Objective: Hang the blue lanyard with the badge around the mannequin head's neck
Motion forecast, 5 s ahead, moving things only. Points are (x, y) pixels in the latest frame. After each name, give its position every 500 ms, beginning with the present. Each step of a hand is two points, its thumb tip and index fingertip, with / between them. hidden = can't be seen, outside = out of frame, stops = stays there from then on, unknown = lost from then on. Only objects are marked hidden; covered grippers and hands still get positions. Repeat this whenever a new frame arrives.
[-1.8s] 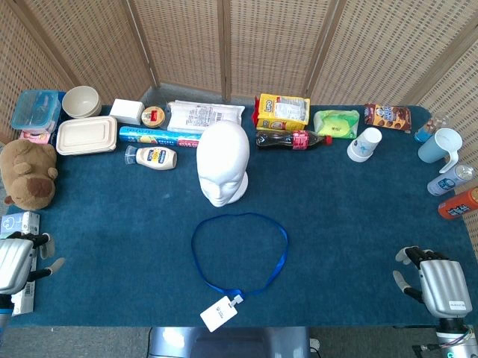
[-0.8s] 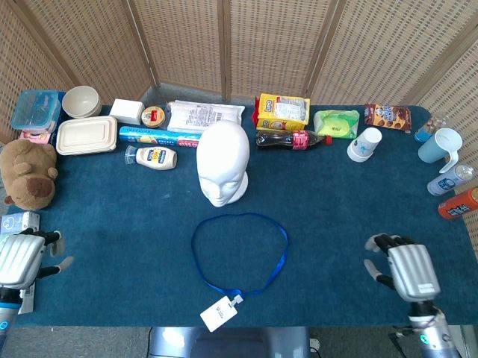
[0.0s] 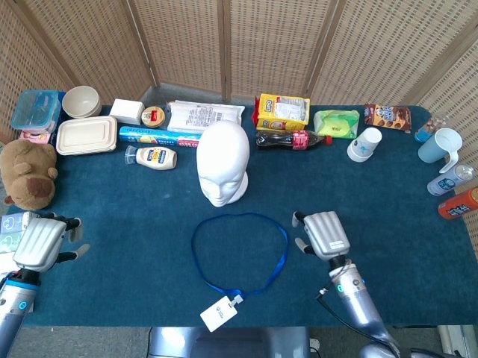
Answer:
left robot hand: (89, 245)/(72, 240) (95, 238)/(78, 232) (94, 240)/(78, 235) (93, 241)/(76, 236) (91, 241)/(75, 236) stops
right robot hand: (297, 239)/(294, 225) (279, 240)/(277, 231) (279, 237)/(279, 230) (280, 234)/(279, 225) (283, 232)/(282, 222) (281, 232)/(280, 222) (283, 231)/(282, 220) (285, 228)/(284, 220) stops

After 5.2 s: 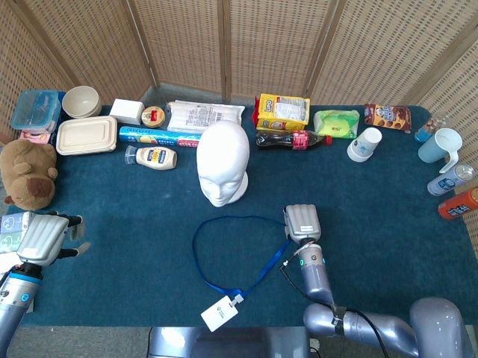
left robot hand: (90, 244)/(73, 239) (92, 244)/(75, 239) (112, 239)/(96, 233) (156, 231)/(136, 225) (179, 231)/(163, 228) (189, 232)/(173, 228) (195, 235)/(179, 228) (197, 233)/(182, 228) (198, 236)/(183, 228) (199, 236)/(184, 227) (203, 234)/(189, 226)
right robot hand: (286, 227)/(286, 223) (285, 226)/(285, 222) (282, 228)/(283, 225) (282, 230)/(282, 227) (283, 232)/(284, 229) (286, 232)/(287, 229) (288, 232)/(290, 229) stops

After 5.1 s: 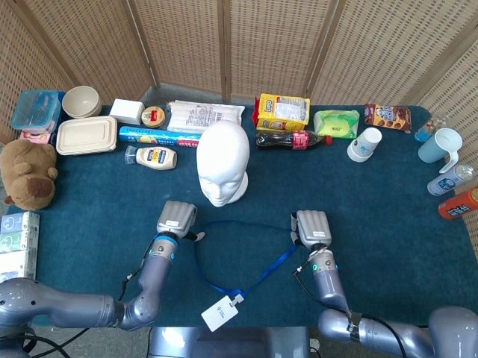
blue lanyard with badge: (243, 277) (244, 277) (244, 277) (245, 278) (246, 279) (246, 279) (244, 279) (239, 277) (232, 273) (223, 260) (220, 234)
left robot hand: (204, 233)/(190, 226) (206, 233)/(193, 226) (208, 233)/(195, 227) (208, 232)/(197, 227) (206, 231)/(199, 227) (203, 229)/(199, 227) (199, 228)/(197, 226) (195, 224)/(192, 222) (190, 218)/(187, 216) (186, 206)/(181, 205) (180, 189)/(172, 189)
right robot hand: (292, 232)/(294, 230) (294, 232)/(295, 230) (295, 233)/(296, 230) (296, 232)/(297, 230) (297, 232)/(298, 230) (297, 232)/(299, 230) (295, 231)/(297, 228) (286, 231)/(288, 229) (273, 234)/(276, 231) (264, 232)/(266, 229) (263, 217)/(266, 213)

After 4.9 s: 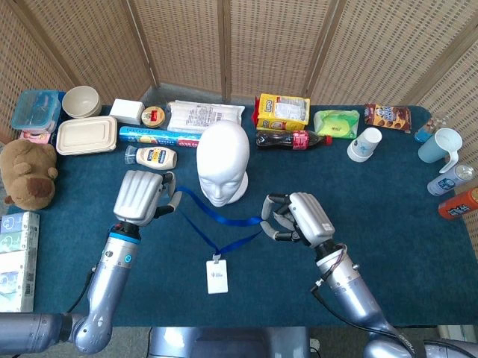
blue lanyard with badge: (220, 239) (223, 216) (223, 192) (223, 168) (225, 162) (225, 159) (229, 159) (238, 164) (248, 180) (250, 185) (250, 185)
left robot hand: (180, 192)/(173, 193) (178, 173)/(171, 173) (171, 157)/(164, 158) (162, 142)/(155, 144) (160, 136)/(153, 138) (166, 133)/(159, 135) (171, 134)/(163, 127) (176, 143)/(163, 114) (176, 148)/(161, 108) (161, 160)/(147, 118) (126, 193)/(116, 154)
right robot hand: (262, 222)/(264, 219) (268, 195)/(270, 191) (274, 166)/(276, 162) (282, 141)/(286, 137) (286, 129)/(289, 125) (282, 119)/(285, 115) (276, 114)/(279, 106) (268, 119)/(271, 98) (266, 117)/(269, 91) (278, 123)/(280, 92) (314, 157)/(314, 129)

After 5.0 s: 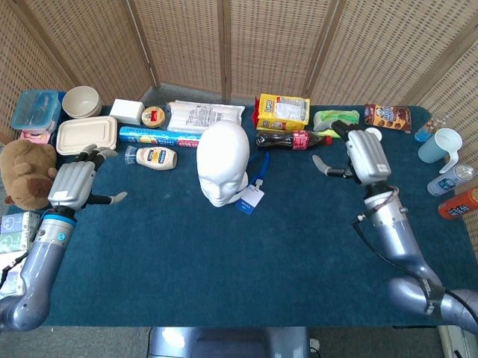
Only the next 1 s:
left robot hand: (126, 193)/(116, 154) (88, 233)/(76, 197) (84, 268)/(73, 235)
right robot hand: (314, 157)/(314, 129) (361, 215)/(364, 191) (397, 250)/(402, 230)

